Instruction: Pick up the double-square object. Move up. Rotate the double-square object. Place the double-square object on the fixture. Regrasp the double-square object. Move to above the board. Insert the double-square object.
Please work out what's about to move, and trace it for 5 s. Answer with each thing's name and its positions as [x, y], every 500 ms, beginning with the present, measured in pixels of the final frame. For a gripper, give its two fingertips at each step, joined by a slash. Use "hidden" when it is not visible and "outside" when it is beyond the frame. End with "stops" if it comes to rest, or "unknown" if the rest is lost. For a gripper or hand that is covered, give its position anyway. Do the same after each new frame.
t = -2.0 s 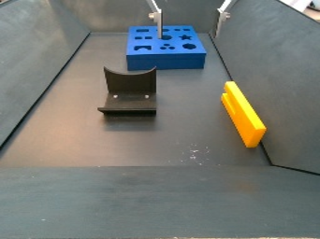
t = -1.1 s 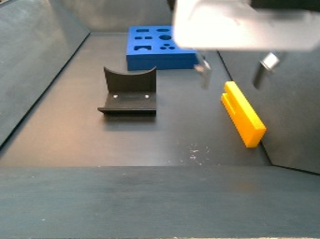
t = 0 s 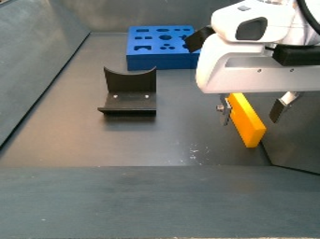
yellow double-square object: [243, 114] [243, 114] [243, 114] [243, 114] [243, 114] [229, 115] [231, 116] [231, 114] [235, 103] [230, 89] [221, 79]
gripper: [226, 122]/[270, 120] [224, 121]/[268, 119] [219, 120]/[262, 119] [220, 123]/[263, 121] [215, 123]/[257, 121] [226, 124]/[245, 123] [230, 126]/[249, 125] [230, 124]/[249, 123] [233, 113]/[253, 112] [232, 99]/[253, 98] [212, 83]/[231, 83]

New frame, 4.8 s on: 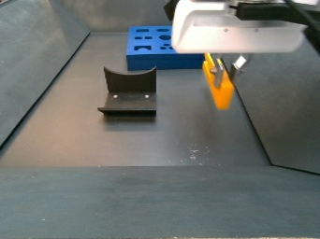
yellow double-square object: [218, 78] [224, 79] [230, 80] [236, 82] [243, 85] [250, 88] [253, 94] [253, 99] [249, 105] [240, 108] [235, 113]
gripper: [215, 86]/[233, 85] [212, 83]/[231, 85] [213, 81]/[231, 86] [214, 80]/[230, 88] [217, 79]/[227, 88] [219, 79]/[224, 88] [223, 79]/[221, 88] [226, 80]/[218, 88] [228, 81]/[215, 86] [230, 82]/[213, 85] [231, 84]/[213, 84]

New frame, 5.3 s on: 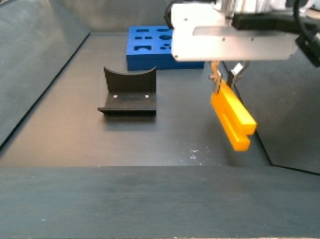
yellow double-square object: [234, 116] [229, 125] [228, 128] [227, 128] stops
gripper: [231, 90]/[213, 90] [227, 101]/[210, 101] [226, 103]/[209, 103] [226, 103]/[209, 103] [237, 99]/[199, 100] [242, 85]/[201, 85] [246, 71]/[205, 75] [241, 71]/[209, 81] [235, 69]/[216, 85] [228, 67]/[224, 87] [221, 67]/[232, 88]

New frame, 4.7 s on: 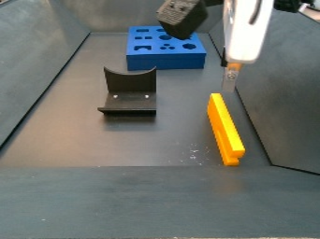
gripper: [225, 67]/[227, 88] [218, 67]/[235, 88] [212, 68]/[242, 86] [207, 70]/[247, 84] [205, 72]/[249, 81] [204, 75]/[248, 77] [204, 82]/[246, 82] [202, 94]/[242, 94] [200, 102]/[239, 103] [199, 107]/[237, 108] [199, 111]/[236, 111]

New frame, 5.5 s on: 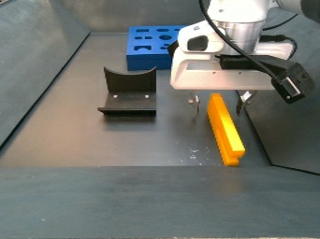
yellow double-square object: [226, 130] [226, 130] [226, 130] [226, 130] [226, 130] [228, 123] [230, 115] [235, 101] [240, 87] [247, 68] [237, 46]
gripper: [198, 113]/[235, 113] [198, 114]/[235, 114] [198, 114]/[235, 114] [198, 114]/[235, 114] [198, 114]/[235, 114] [208, 111]/[224, 111] [211, 99]/[228, 99] [212, 88]/[230, 88] [215, 73]/[235, 73] [220, 56]/[241, 56] [212, 36]/[233, 37]

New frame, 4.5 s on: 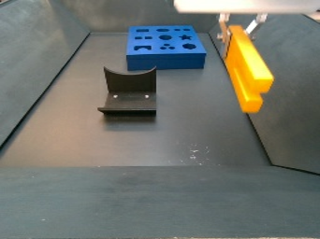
yellow double-square object: [247, 68] [237, 46] [207, 36] [188, 33] [174, 32] [164, 32] [157, 35] [150, 35] [143, 35] [136, 36] [134, 48]
gripper: [220, 56]/[241, 56] [212, 36]/[233, 37] [188, 28]/[207, 31] [173, 26]/[192, 28] [160, 23]/[178, 26] [153, 18]/[170, 20] [145, 16]/[163, 17] [139, 15]/[157, 14] [134, 13]/[151, 12] [125, 12]/[143, 12] [124, 30]/[141, 30]

